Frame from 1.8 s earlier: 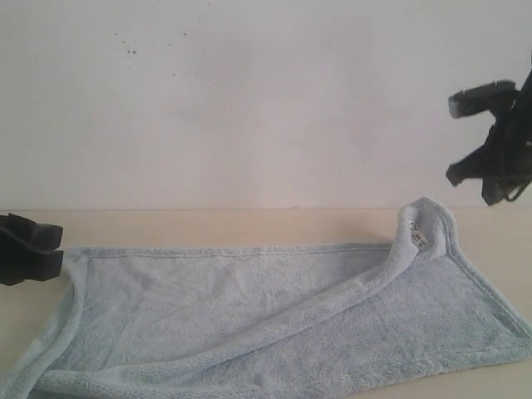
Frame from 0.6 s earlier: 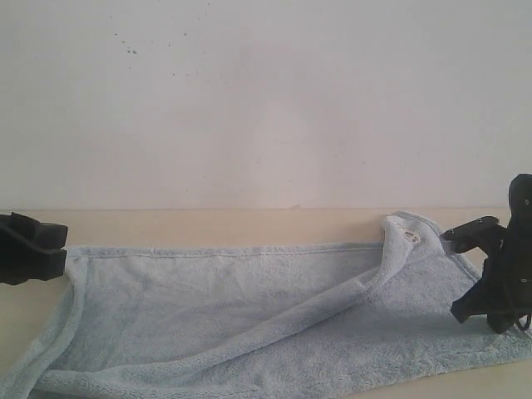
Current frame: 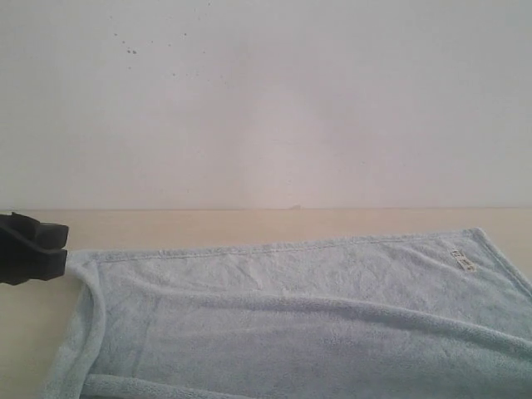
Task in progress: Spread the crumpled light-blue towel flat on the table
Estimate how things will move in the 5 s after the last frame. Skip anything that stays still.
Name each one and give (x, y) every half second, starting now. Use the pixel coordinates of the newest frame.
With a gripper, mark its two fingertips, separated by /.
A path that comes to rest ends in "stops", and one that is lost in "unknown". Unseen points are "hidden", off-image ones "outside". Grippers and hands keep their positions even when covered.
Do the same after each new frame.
light-blue towel: (303, 323) (303, 323) (303, 323) (303, 323) (303, 323) (300, 323) (289, 323) (289, 323) (289, 323) (289, 322) (288, 318)
robot's left gripper: (20, 225)/(65, 234) (79, 237)/(118, 247) (90, 276)/(127, 286) (89, 298)/(130, 306) (83, 334)/(126, 340) (73, 349)/(90, 353) outside/(0, 316) (89, 276)/(97, 280) (103, 254)/(111, 257) (113, 255)/(120, 257) (114, 273)/(121, 276)
robot's right gripper: outside outside outside outside outside outside outside (526, 309)/(526, 308) (481, 259)/(482, 259) (467, 260)/(467, 260) (450, 230)/(450, 230)

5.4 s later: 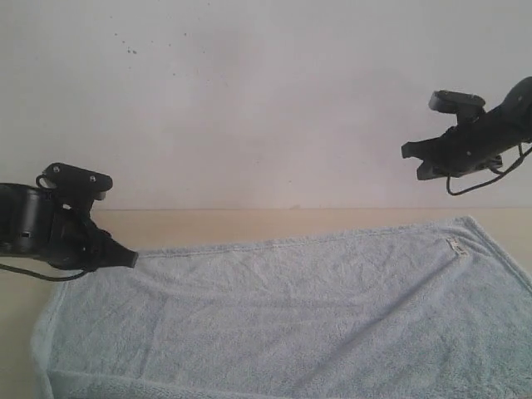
light-blue towel: (288, 317) (288, 317) (274, 312) stops
robot's left gripper: (82, 250)/(105, 256) (92, 273)/(114, 279) (71, 233)/(91, 240) (97, 187)/(121, 194) (89, 243)/(115, 251) (59, 306)/(86, 317) (8, 352)/(36, 364) (32, 397)/outside (28, 393)/(32, 394) (52, 386)/(56, 387) (4, 397)/(8, 397)
robot's right gripper: (420, 175)/(420, 175) (423, 138)/(423, 138) (439, 225)/(439, 225) (495, 328)/(495, 328) (530, 362)/outside outside outside (525, 344)/(526, 344) stops

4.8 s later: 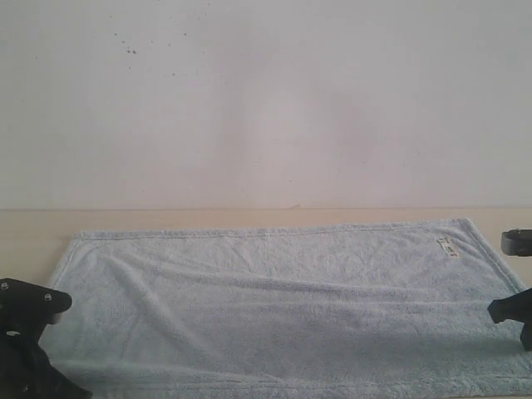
robot's left gripper: (34, 390)/(38, 391) (0, 393)/(3, 394) (47, 281)/(51, 281) (1, 219)/(6, 219) outside outside stops
robot's right gripper: (525, 345)/(526, 345) (524, 344)/(524, 344) (515, 286)/(515, 286) (527, 217)/(527, 217) outside outside outside outside outside outside outside

